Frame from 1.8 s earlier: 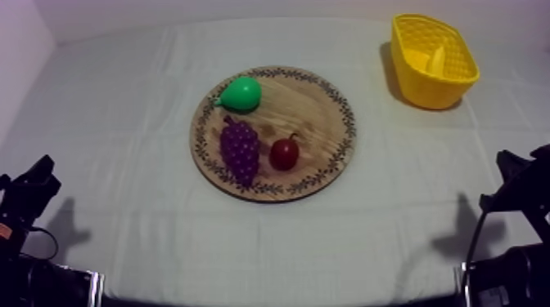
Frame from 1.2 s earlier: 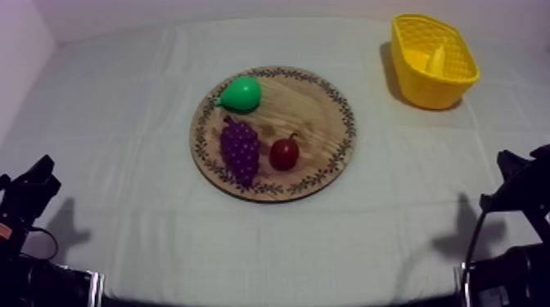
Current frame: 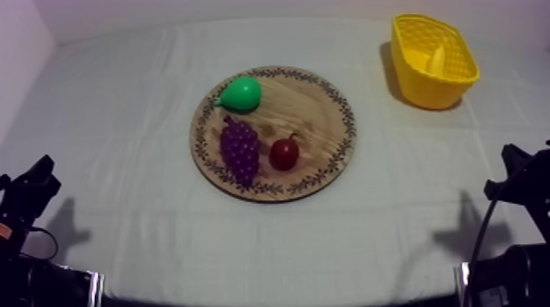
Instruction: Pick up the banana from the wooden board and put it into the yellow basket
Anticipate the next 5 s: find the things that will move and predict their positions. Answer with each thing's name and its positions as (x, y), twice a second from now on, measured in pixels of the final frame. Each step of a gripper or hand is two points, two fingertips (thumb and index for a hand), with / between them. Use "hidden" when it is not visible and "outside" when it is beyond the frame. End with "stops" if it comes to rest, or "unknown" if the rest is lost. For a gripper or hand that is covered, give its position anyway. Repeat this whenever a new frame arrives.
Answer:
yellow banana: (436, 68) (436, 68) (436, 68) (436, 68) (437, 70) (440, 74) (419, 84) (380, 97) (342, 110) (323, 109) (315, 108)
yellow basket: (433, 63) (433, 63) (433, 63) (433, 63) (435, 65) (439, 71) (450, 82) (465, 98) (480, 113) stops
human hand: outside outside outside outside outside (494, 107)/(471, 85) (468, 108)/(447, 88) (424, 108)/(408, 93) (380, 109)/(369, 98) (454, 88)/(442, 75) (515, 126)/(506, 110)
robot's right gripper: (506, 149)/(506, 149) (509, 124)/(509, 124) (498, 131)/(499, 131) (492, 156)/(492, 156) stops

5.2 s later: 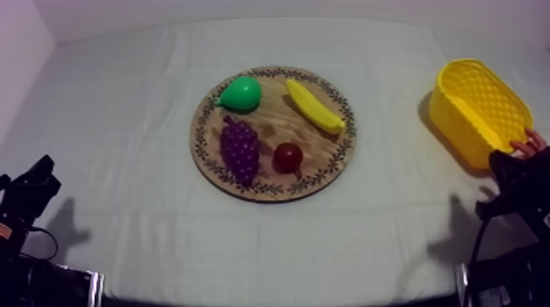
yellow basket: (480, 113) (458, 90) (436, 67) (418, 48) (431, 54) stops
human hand: (518, 158)/(510, 143) (498, 131)/(486, 114) (478, 103)/(462, 86) (460, 79)/(440, 62) (530, 21)/(525, 4) outside outside outside outside outside outside
robot's right gripper: (492, 156)/(493, 156) (492, 156)/(493, 156) (492, 156)/(493, 156) (492, 156)/(493, 156) (492, 156)/(492, 156) (492, 156)/(492, 156) (492, 156)/(492, 156) (490, 152)/(491, 152) (467, 82)/(468, 78) (347, 56)/(353, 44) (320, 106)/(332, 87)

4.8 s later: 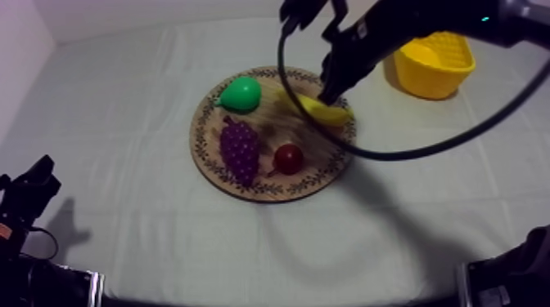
yellow banana: (314, 109) (314, 109) (314, 109) (314, 109) (310, 105) (309, 98) (312, 93) (316, 87) (330, 87) (335, 95) (316, 101)
small red apple: (289, 159) (289, 159) (289, 159) (289, 159) (288, 159) (295, 154) (298, 152) stops
purple grape bunch: (240, 152) (240, 152) (240, 152) (240, 152) (240, 152) (247, 149) (250, 148) stops
robot's right gripper: (323, 85)/(331, 71) (316, 106)/(337, 77) (314, 116)/(334, 90) (306, 119)/(324, 94) (300, 123)/(314, 104) (300, 113)/(311, 97) (316, 117)/(326, 99) (308, 99)/(318, 79) (319, 99)/(324, 77) (326, 108)/(329, 86) (315, 111)/(312, 88)

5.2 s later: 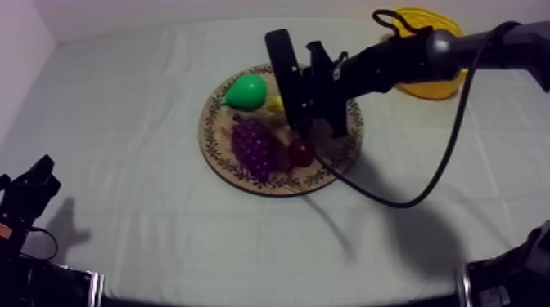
yellow banana: (305, 102) (293, 91) (306, 85) (309, 87) (308, 95) (306, 104) stops
robot's right gripper: (305, 112)/(300, 88) (297, 98)/(293, 74) (308, 98)/(307, 74) (310, 97)/(315, 74) (310, 105)/(314, 82) (310, 98)/(316, 74) (316, 81)/(317, 78) (340, 58)/(340, 57) (401, 51)/(401, 51) (461, 116)/(461, 116) (483, 146)/(484, 146)

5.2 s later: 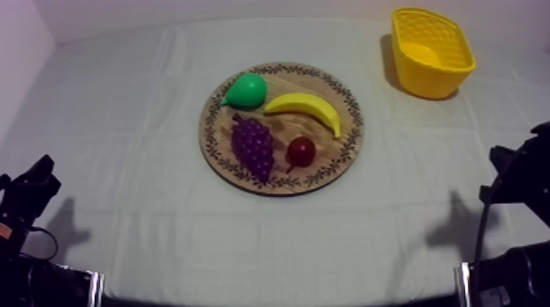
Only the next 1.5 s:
robot's right gripper: (492, 152)/(493, 152) (500, 161)/(501, 161) (502, 157)/(503, 156) (502, 157)/(503, 156)

